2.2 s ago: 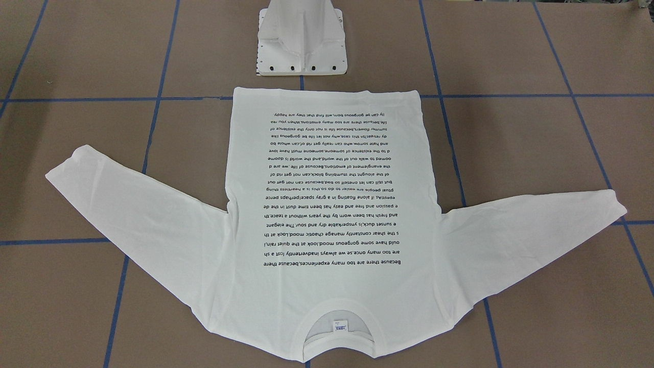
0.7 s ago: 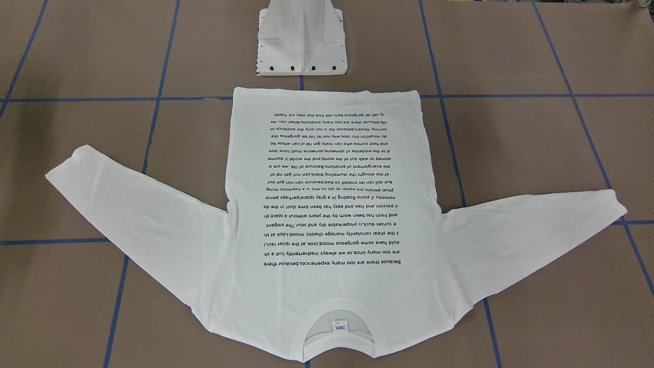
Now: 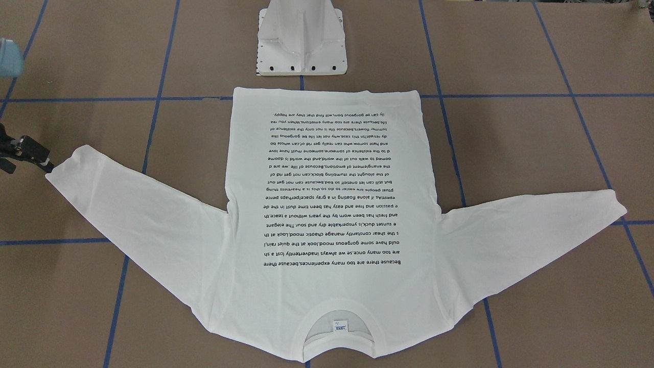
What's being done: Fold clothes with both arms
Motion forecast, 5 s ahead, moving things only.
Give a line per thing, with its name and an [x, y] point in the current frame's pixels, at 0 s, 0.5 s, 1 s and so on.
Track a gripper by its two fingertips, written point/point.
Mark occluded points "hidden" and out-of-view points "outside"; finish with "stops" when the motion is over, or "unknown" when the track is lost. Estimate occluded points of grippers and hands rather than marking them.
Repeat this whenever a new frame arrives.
white long-sleeved shirt with black text: [331, 230] [331, 230] [331, 230] [331, 230] [331, 230] [331, 230] [330, 230] [337, 231] [348, 232] [355, 231] [357, 231]
robot's right gripper: [51, 170]/[16, 171] [80, 166]/[45, 168] [76, 165]/[42, 165] [75, 166]/[49, 166] [77, 167]/[58, 167] [69, 168]/[68, 168] [63, 169]/[62, 169] [104, 183]/[103, 184] [207, 197]/[205, 197] [350, 200]/[348, 200] [373, 205]/[371, 206]

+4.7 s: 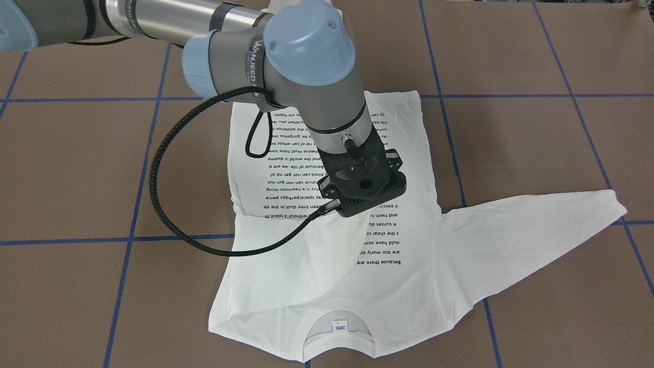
robot's left gripper: outside outside outside outside outside outside outside outside outside outside/[640, 189] outside/[641, 193]
robot's right gripper: [370, 201]/[369, 202] [379, 200]/[378, 201] [395, 207]/[394, 208] [412, 206]/[411, 207] [419, 201]/[418, 202] [412, 210]/[411, 211] [420, 210]/[418, 211] [460, 193]/[432, 206] [456, 186]/[413, 198] [339, 195]/[293, 199] [177, 202]/[125, 209]

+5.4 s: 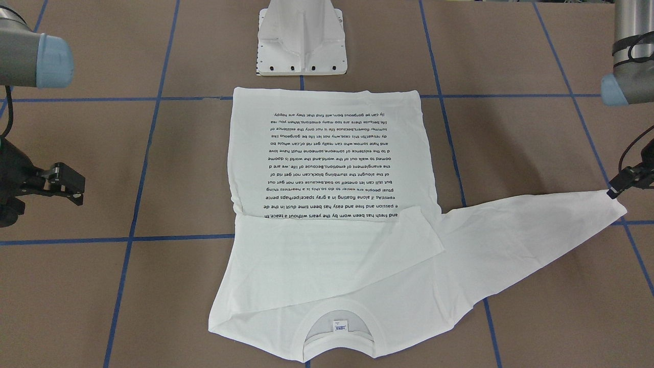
white long-sleeved shirt with black text: [357, 231] [357, 231] [357, 231] [357, 231] [357, 231] [357, 231] [357, 231] [355, 231] [351, 231] [340, 231] [336, 228]
robot's left gripper: [639, 188]/[611, 196] [630, 187]/[602, 196] [628, 191]/[602, 200] [625, 194]/[603, 201] [621, 195]/[600, 201] [616, 197]/[600, 201] [603, 201]/[602, 201] [582, 204]/[581, 204] [546, 221]/[545, 221] [430, 205]/[429, 206] [317, 188]/[316, 189]
robot's right gripper: [81, 201]/[27, 210] [66, 198]/[12, 206] [65, 196]/[11, 204] [66, 196]/[12, 204] [65, 196]/[11, 204] [65, 195]/[11, 204] [64, 196]/[10, 204] [51, 195]/outside [42, 187]/outside [38, 185]/outside [37, 185]/outside

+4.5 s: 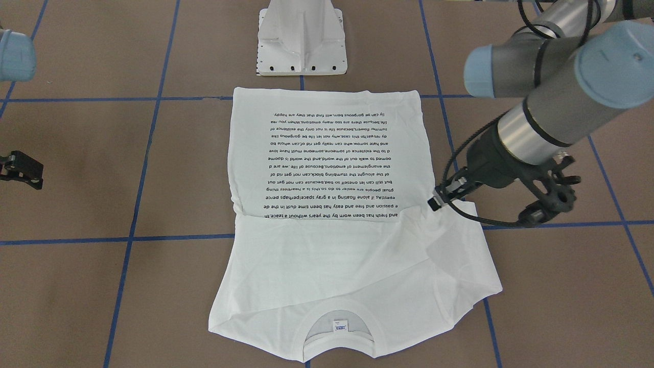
robot's left gripper: [437, 207]/[436, 207] [320, 189]/[319, 189] [285, 183]/[285, 183] [252, 192]/[251, 192] [249, 181]/[219, 189] [272, 178]/[236, 186] [340, 163]/[305, 167] [401, 142]/[367, 141] [425, 130]/[392, 127] stops
robot's right gripper: [39, 185]/outside [37, 185]/outside [36, 185]/outside [37, 185]/outside [39, 183]/outside [63, 176]/[15, 180] [149, 144]/[107, 144] [211, 112]/[174, 109] [238, 93]/[205, 90] [254, 91]/[223, 88] [252, 94]/[224, 91]

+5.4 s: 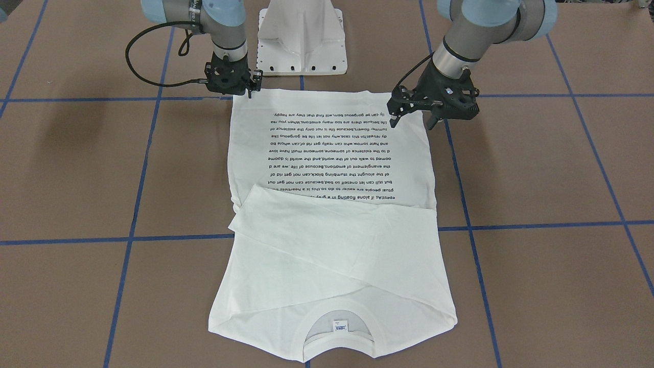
robot's left gripper: [426, 129]/[392, 126] [426, 129]/[392, 126] [425, 129]/[391, 126] [425, 129]/[391, 126] [426, 129]/[392, 126] [426, 124]/[394, 125] [426, 110]/[398, 113] [423, 97]/[397, 100] [422, 97]/[400, 101] [420, 98]/[401, 101] [415, 98]/[399, 101]
robot's right gripper: [249, 96]/[225, 93] [245, 95]/[231, 94] [244, 94]/[230, 92] [243, 94]/[231, 93] [239, 92]/[238, 92] stops

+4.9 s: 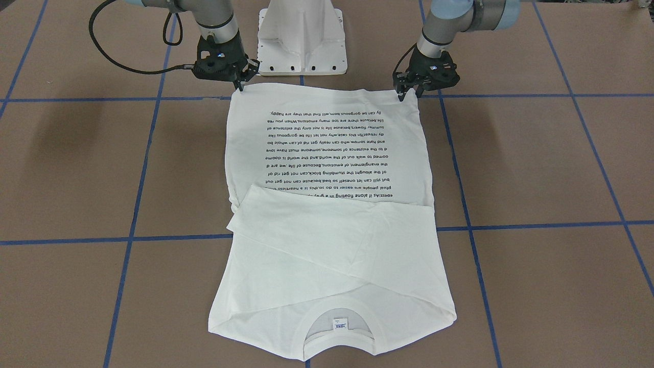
white long-sleeved shirt with black text: [331, 224] [331, 224] [331, 224] [330, 218] [324, 198] [319, 178] [316, 165] [316, 168] [318, 177] [321, 193] [324, 210]
robot's left gripper: [416, 97]/[399, 100] [413, 98]/[399, 101] [408, 98]/[402, 99] [402, 92]/[401, 92] [394, 70]/[392, 70] [390, 52]/[389, 52] [384, 19]/[382, 19] [391, 29]/[390, 29] [401, 68]/[400, 68] [432, 111]/[430, 112] [450, 132]/[448, 132]
robot's right gripper: [241, 89]/[240, 89] [241, 89]/[240, 89] [240, 90]/[239, 90] [238, 90]/[236, 90] [220, 82]/[219, 82] [201, 61]/[200, 61] [193, 36]/[192, 36] [201, 53]/[200, 53] [181, 96]/[180, 96] [178, 138]/[176, 138] [196, 173]/[194, 173]

